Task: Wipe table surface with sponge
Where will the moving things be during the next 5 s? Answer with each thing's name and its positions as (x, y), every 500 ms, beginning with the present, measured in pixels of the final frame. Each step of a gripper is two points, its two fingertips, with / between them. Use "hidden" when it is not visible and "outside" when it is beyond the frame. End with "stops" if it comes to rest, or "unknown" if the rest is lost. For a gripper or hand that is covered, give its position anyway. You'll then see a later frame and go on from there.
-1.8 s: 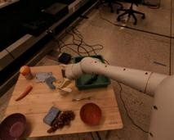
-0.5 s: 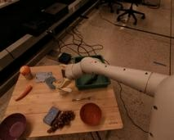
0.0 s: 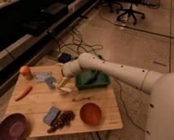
robot's right gripper: (56, 85)/(54, 66) (44, 85)/(35, 68) (41, 95)/(29, 82) (49, 102)/(39, 86) (51, 103)/(42, 86) (51, 104)/(41, 89) (48, 106)/(37, 92) (45, 110)/(33, 97) (50, 117)/(39, 103) (54, 121)/(43, 106) (56, 120)/(43, 106)

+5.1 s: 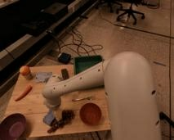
blue sponge: (51, 117) (50, 116) (50, 116) (50, 116) (50, 116) (49, 117) (48, 118) (45, 115) (43, 109) (43, 106) (42, 104)
robot's right gripper: (56, 119)/(44, 105) (56, 114)/(44, 100) (54, 109)/(42, 95) (52, 107)/(40, 94) (53, 110)/(40, 98) (53, 114)/(40, 103) (52, 117)/(41, 106) (48, 114)/(44, 110) (45, 106)/(45, 105) (46, 103)/(45, 103) (46, 103)/(45, 102)

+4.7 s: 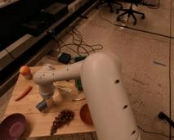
blue sponge: (43, 106) (42, 103) (41, 99) (41, 96) (37, 101) (33, 107) (29, 112) (37, 115) (46, 114) (50, 109) (52, 103)
robot's right gripper: (46, 103)/(45, 102) (47, 102)/(46, 101) (47, 98)/(46, 97) (44, 95)/(43, 94) (35, 97)/(34, 96) (30, 103)/(29, 102) (32, 109)/(32, 109) (40, 113)/(39, 112) (49, 113)/(48, 112) (54, 108)/(54, 107) (56, 102)/(56, 101)

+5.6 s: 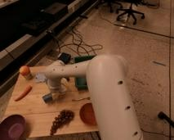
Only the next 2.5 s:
blue sponge: (48, 98) (43, 97) (37, 98) (35, 101) (36, 105) (36, 110)
robot's right gripper: (52, 96)/(52, 96) (46, 95)/(46, 94) (41, 95)/(40, 95) (35, 98)/(35, 98) (35, 105)/(34, 104) (36, 108)/(36, 107)

